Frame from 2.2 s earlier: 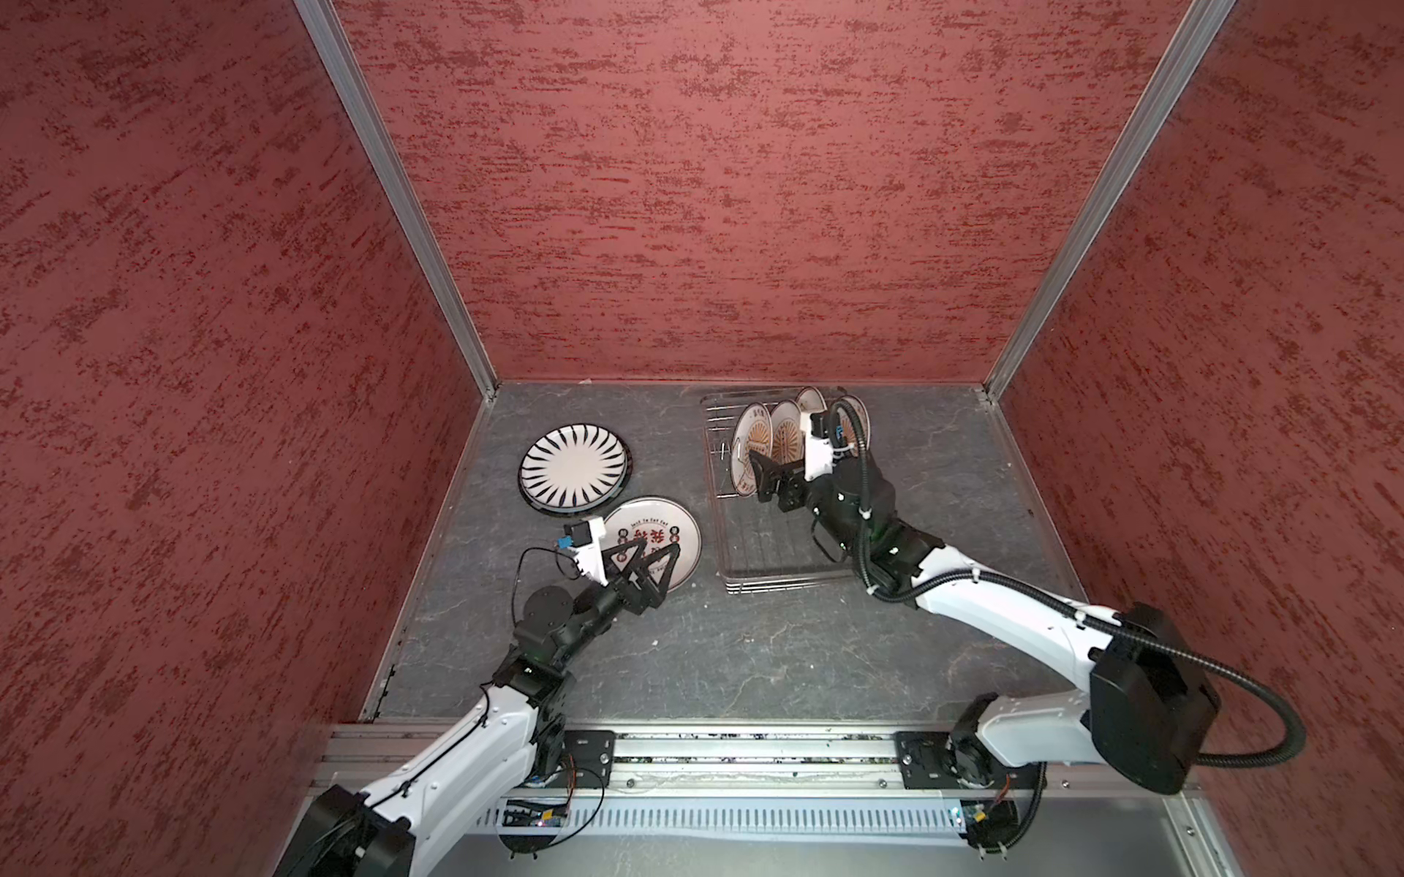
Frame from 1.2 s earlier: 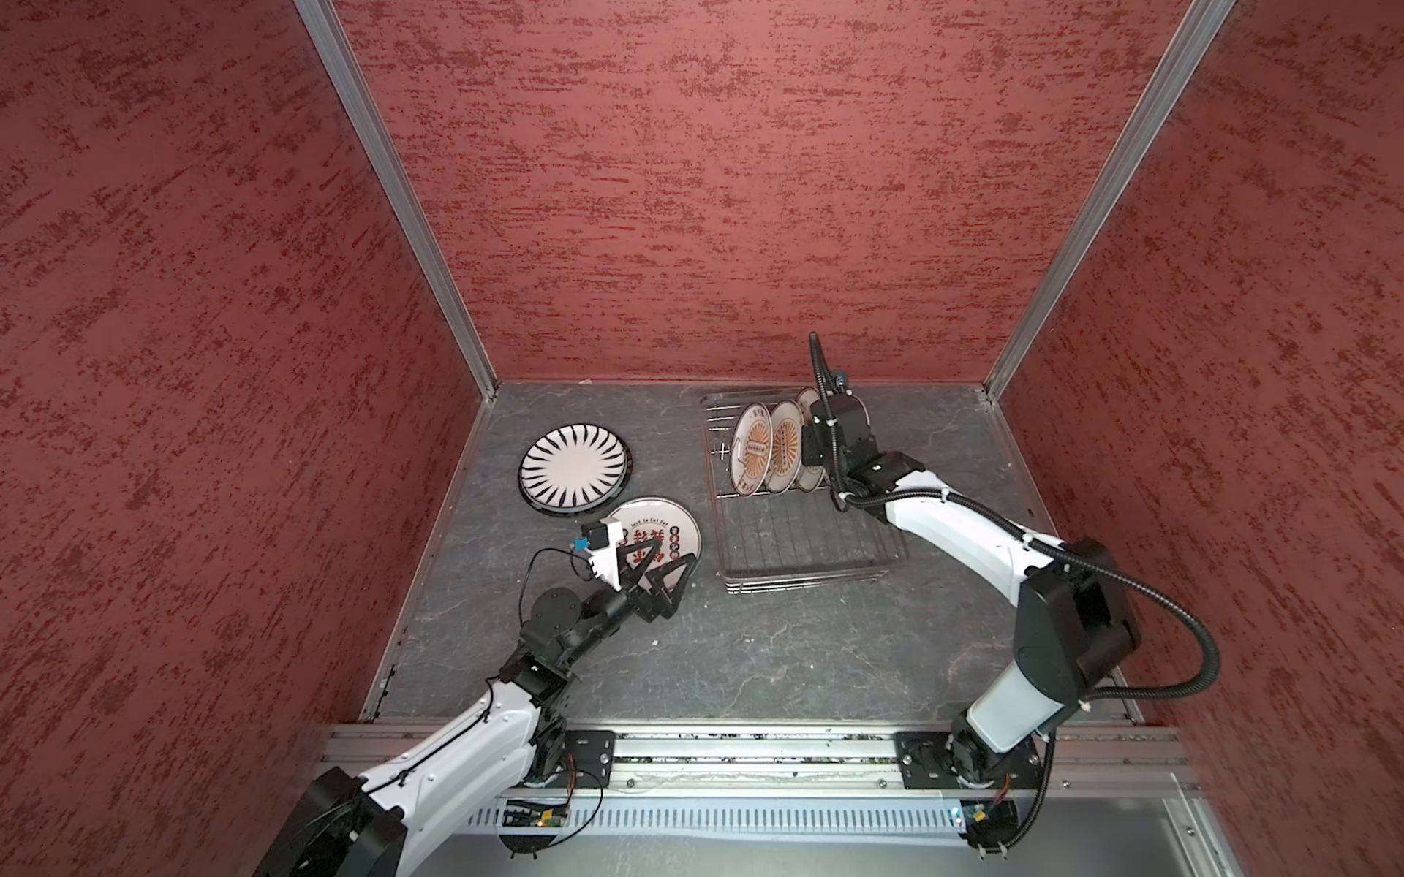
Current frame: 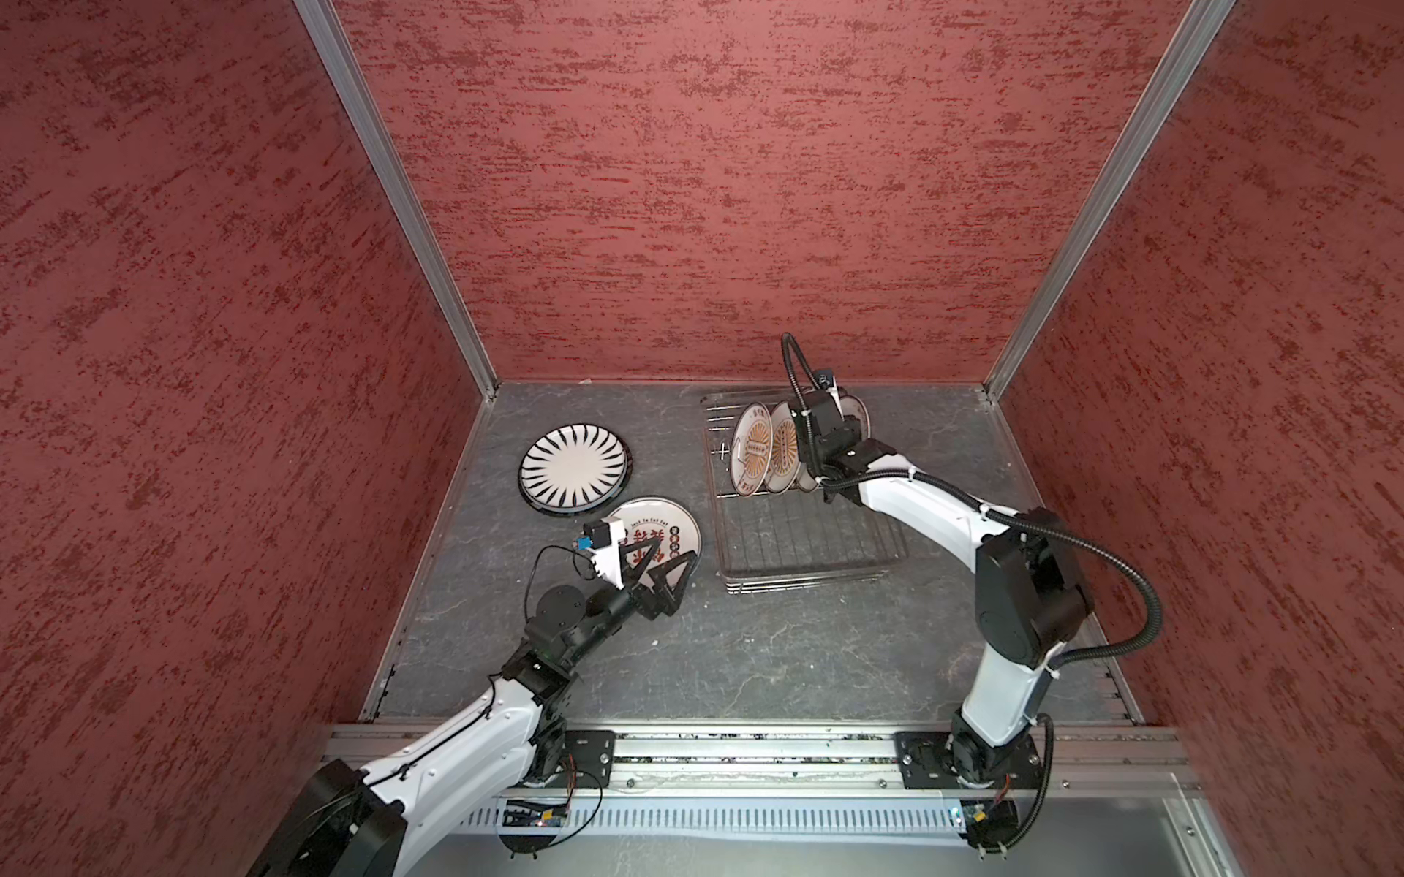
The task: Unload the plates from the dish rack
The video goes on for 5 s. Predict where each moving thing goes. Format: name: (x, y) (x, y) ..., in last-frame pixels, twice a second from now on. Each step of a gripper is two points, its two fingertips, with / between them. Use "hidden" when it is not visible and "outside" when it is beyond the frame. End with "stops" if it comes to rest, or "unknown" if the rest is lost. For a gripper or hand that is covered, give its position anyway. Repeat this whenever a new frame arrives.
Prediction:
white plate with orange sunburst: (814, 441) (815, 438) (822, 428) (842, 418) (853, 412) (784, 442) (723, 493) (709, 505) (699, 515) (697, 513) (685, 511)
robot's left gripper: (660, 540)/(695, 555) (660, 541)/(695, 555) (661, 541)/(695, 556) (659, 541)/(694, 555) (650, 537)/(687, 549) (636, 534)/(669, 538) (642, 531)/(667, 541) (652, 542)/(668, 547) (665, 546)/(670, 548) (665, 547)/(667, 547) (658, 548)/(659, 548)
robot's right gripper: (830, 424)/(836, 423) (831, 422)/(834, 422) (841, 402)/(845, 401) (869, 405)/(873, 405) (892, 413)/(897, 414) (826, 434)/(829, 434) (761, 475)/(763, 474) (751, 479)/(752, 477) (740, 487)/(742, 485) (736, 486)/(739, 484) (719, 497)/(746, 466)

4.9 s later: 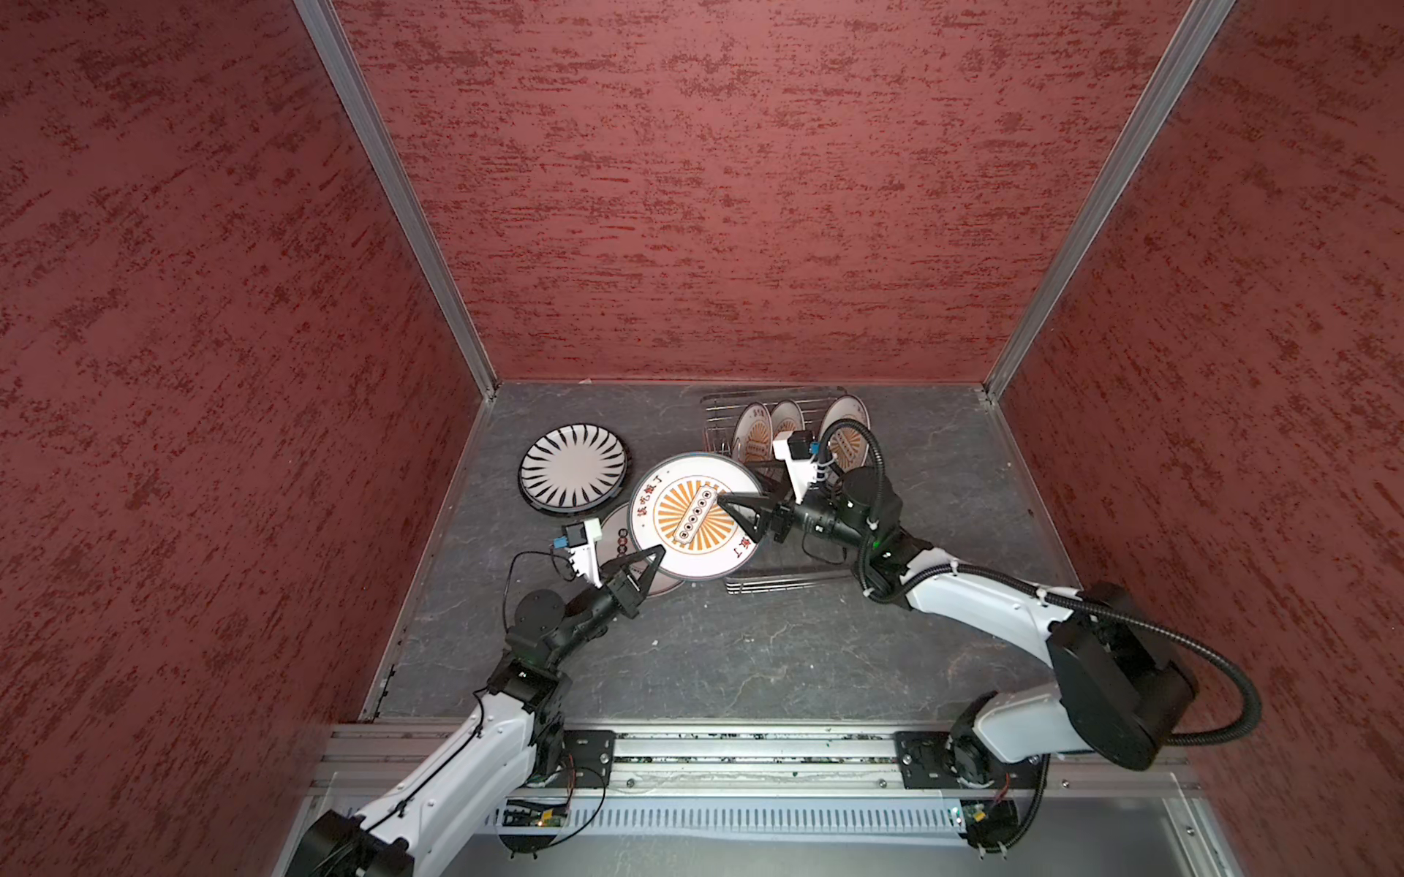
white plate with orange sunburst: (695, 515) (645, 496) (630, 513) (631, 542) (641, 542) stops
robot's left gripper: (662, 548)/(663, 549) (622, 539)/(623, 539) (608, 558)/(609, 557) (616, 587)/(617, 585) (623, 585)/(624, 583) (628, 585)/(628, 583) (624, 583)/(627, 577) (609, 588)/(620, 561) (597, 590)/(614, 554) (594, 568)/(618, 543) (629, 547)/(657, 550)
robot's right gripper: (720, 497)/(745, 467) (721, 491)/(751, 462) (697, 499)/(729, 467) (681, 494)/(716, 462) (681, 496)/(716, 464) (684, 497)/(719, 465) (685, 497)/(720, 466) (685, 501)/(720, 468) (672, 520)/(706, 484) (716, 483)/(758, 457) (738, 470)/(787, 454)

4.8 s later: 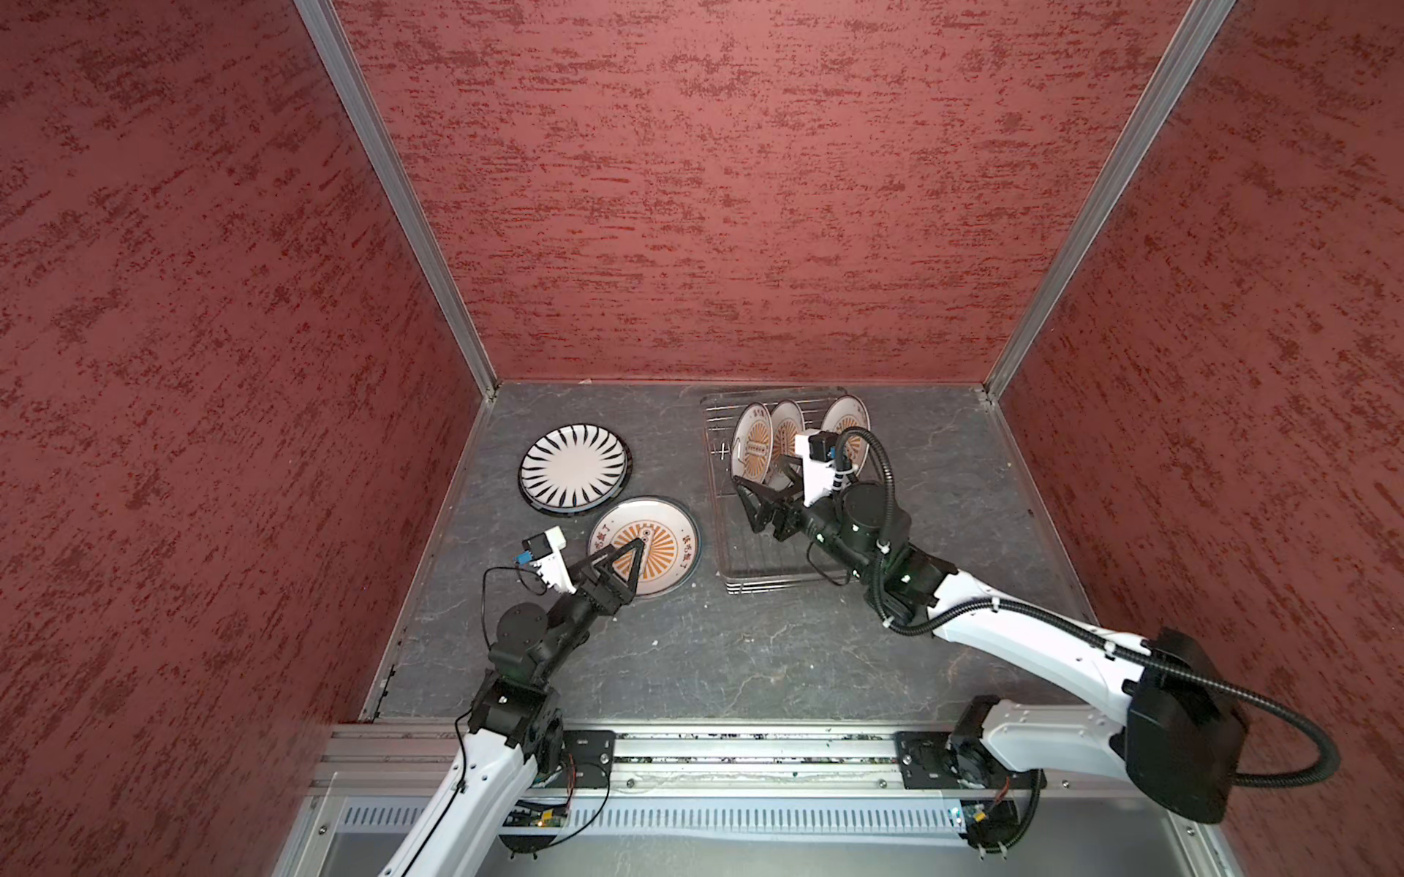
white plate with orange sunburst: (750, 449) (750, 449) (750, 449) (750, 449) (750, 449) (752, 443) (762, 435) (772, 438) (751, 465) (711, 502) (705, 510)
robot's left gripper: (615, 548)/(642, 543) (645, 549)/(674, 558) (661, 551)/(689, 567) (656, 548)/(687, 564) (655, 550)/(687, 563) (653, 550)/(686, 562) (648, 548)/(682, 558) (648, 549)/(685, 560) (645, 545)/(674, 553) (645, 539)/(669, 550) (655, 545)/(668, 548)
robot's right gripper: (735, 479)/(779, 460) (730, 451)/(773, 443) (762, 441)/(783, 440) (766, 435)/(777, 435) (772, 431)/(776, 431) (773, 425)/(776, 425) (780, 418)/(784, 418) (808, 421)/(812, 421) (784, 452)/(787, 451) (752, 478)/(754, 477) (742, 491)/(744, 490)

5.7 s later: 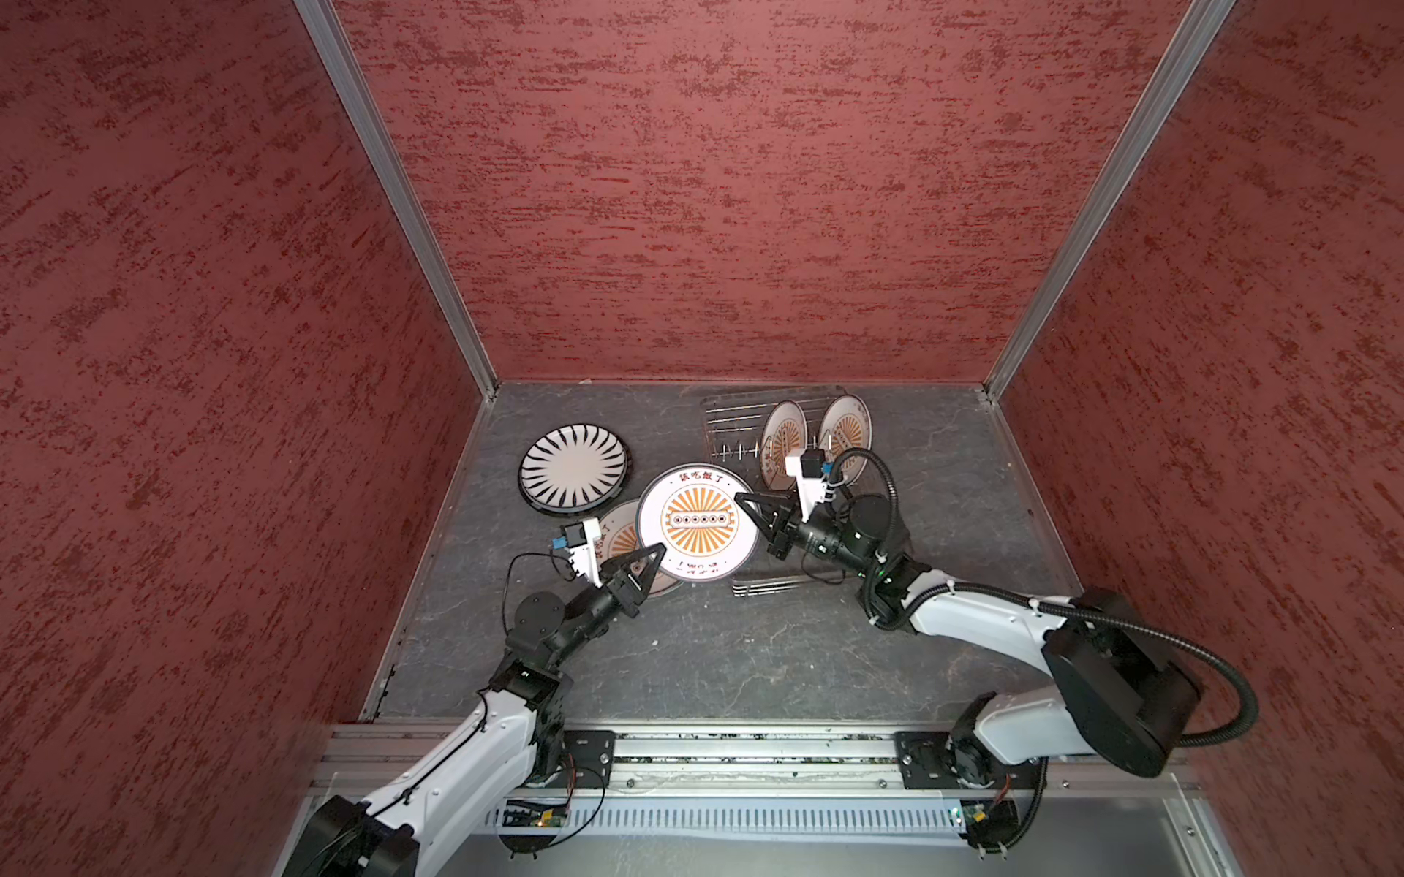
white plate with orange sunburst: (698, 522) (698, 522) (689, 520) (676, 520) (658, 516) (634, 520) (643, 539) stops
robot's left gripper: (661, 547)/(665, 548) (664, 547)/(665, 547) (655, 547)/(656, 547) (645, 549)/(646, 549) (631, 550)/(632, 549) (611, 555)/(612, 554) (619, 571)/(620, 570) (621, 571)/(622, 570) (617, 573)/(623, 561) (611, 573)/(623, 552) (605, 571)/(615, 553)
robot's right gripper: (735, 497)/(737, 495) (735, 495)/(737, 493) (717, 512)/(743, 479) (720, 507)/(749, 476) (721, 507)/(751, 475) (712, 509)/(743, 477) (692, 516)/(725, 483) stops

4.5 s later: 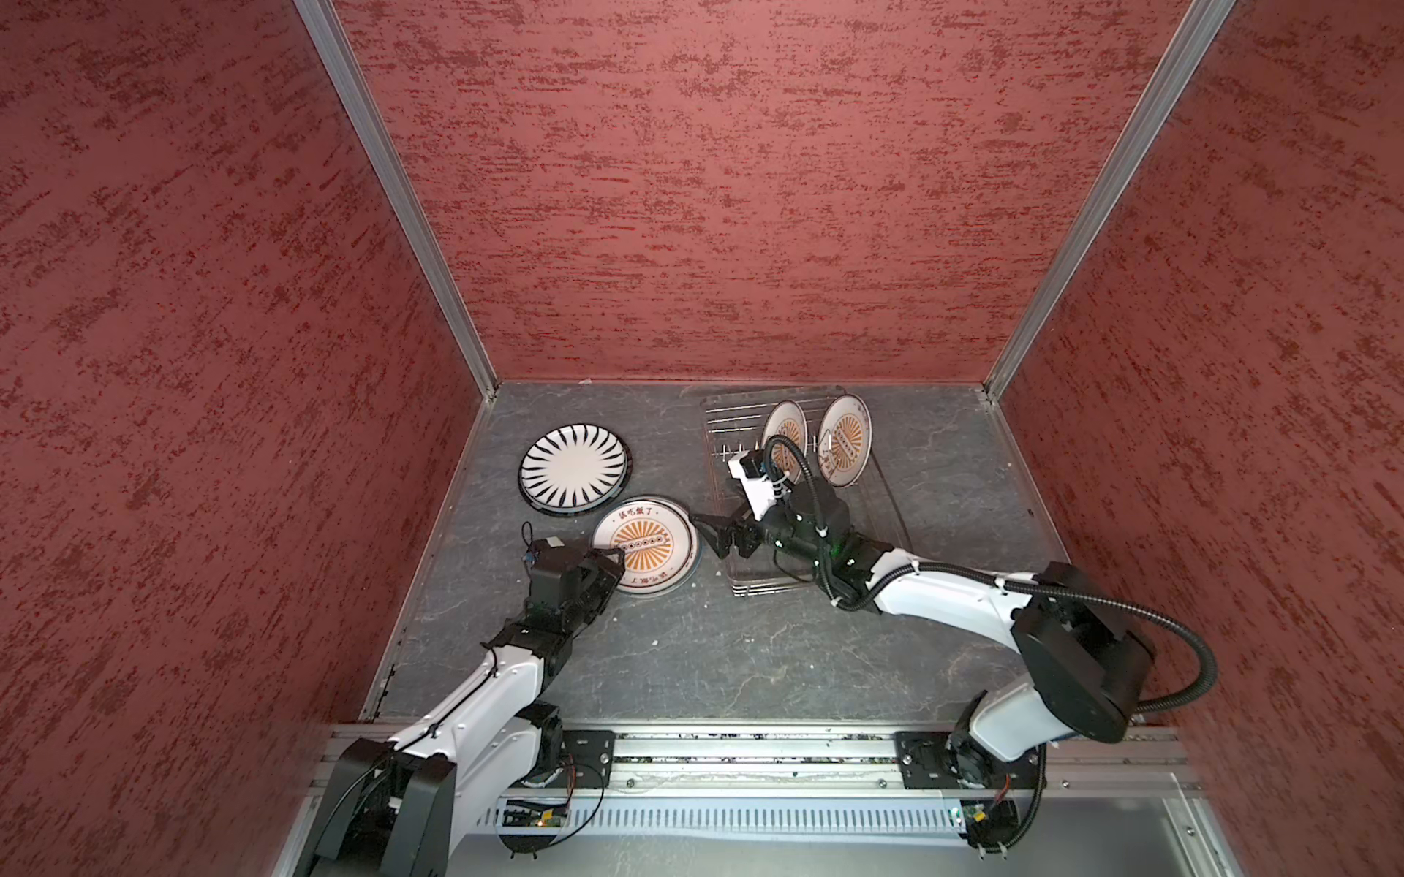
robot's left gripper: (611, 573)/(622, 552) (605, 571)/(615, 554) (601, 569)/(612, 553) (597, 569)/(605, 558) (592, 568)/(605, 550) (601, 560)/(634, 540) (642, 546)/(674, 551) (653, 548)/(685, 559) (681, 553)/(714, 572) stops
robot's right gripper: (689, 518)/(726, 484) (687, 517)/(723, 484) (682, 515)/(719, 482) (679, 515)/(716, 481) (676, 518)/(713, 484) (694, 493)/(739, 472) (727, 473)/(772, 463) (778, 454)/(818, 452) (797, 432)/(820, 433) (803, 429)/(814, 430) (804, 430)/(808, 430)

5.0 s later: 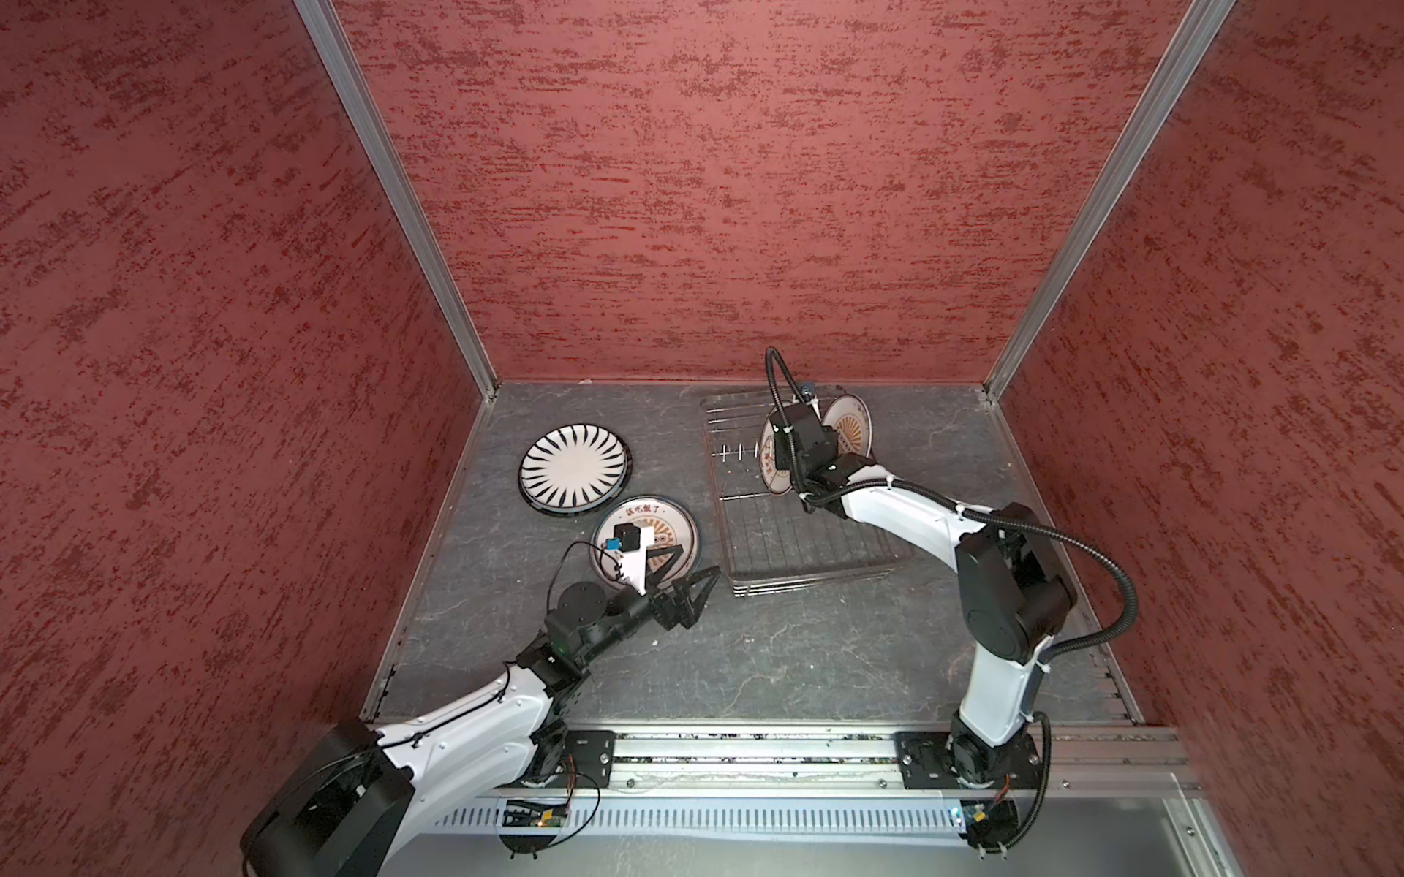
white plate with orange sunburst: (781, 447) (784, 445) (790, 438) (803, 438) (809, 457) (807, 489) (806, 520) (793, 544) (782, 540) stops
robot's left gripper: (684, 549)/(718, 571) (683, 549)/(718, 570) (681, 548)/(716, 569) (678, 547)/(714, 567) (674, 551)/(709, 569) (673, 531)/(705, 554) (695, 536)/(723, 568) (712, 537)/(740, 576) (729, 545)/(742, 561) (736, 545)/(737, 547) (734, 545)/(735, 546)
robot's right gripper: (803, 431)/(808, 431) (803, 430)/(807, 429) (811, 418)/(814, 418) (828, 425)/(832, 425) (850, 448)/(853, 448) (867, 473)/(870, 473) (869, 518)/(870, 517) (844, 532)/(845, 531) (831, 526)/(832, 524) stops

